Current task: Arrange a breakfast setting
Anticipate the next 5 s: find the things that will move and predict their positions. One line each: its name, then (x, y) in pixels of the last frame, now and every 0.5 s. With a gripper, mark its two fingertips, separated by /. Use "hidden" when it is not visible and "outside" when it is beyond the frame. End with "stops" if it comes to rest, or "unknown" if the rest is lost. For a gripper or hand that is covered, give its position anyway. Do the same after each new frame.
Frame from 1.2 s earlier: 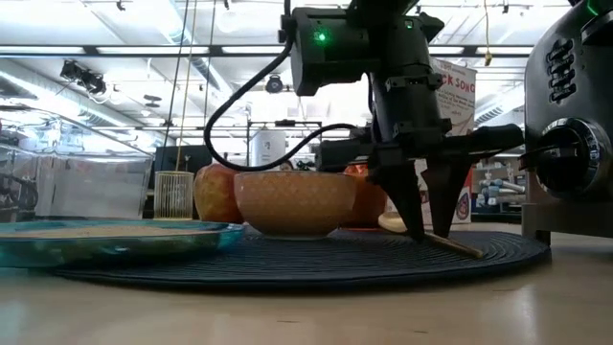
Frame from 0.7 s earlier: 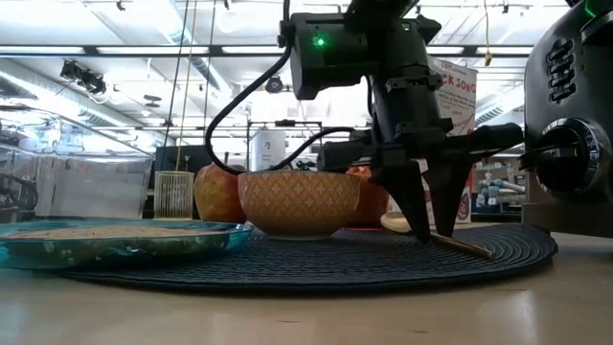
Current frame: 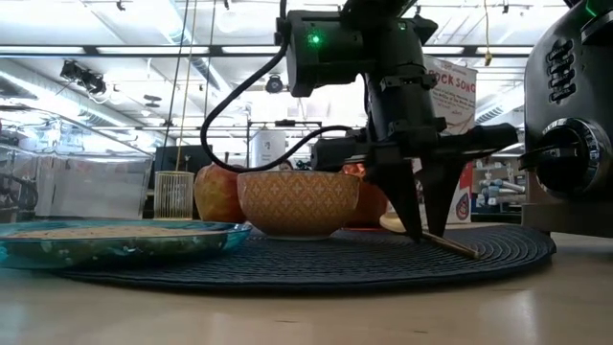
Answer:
robot's left gripper: outside outside outside outside outside outside outside (171, 28)/(170, 25) (157, 58)/(155, 56) (158, 85)/(156, 82) (158, 85)/(156, 82)
robot's right gripper: (419, 243)/(438, 240) (412, 186)/(435, 185) (364, 61)/(370, 68) outside outside outside outside (495, 11)/(494, 13) (493, 28)/(492, 30) (483, 86)/(482, 86) (481, 84)/(480, 85)

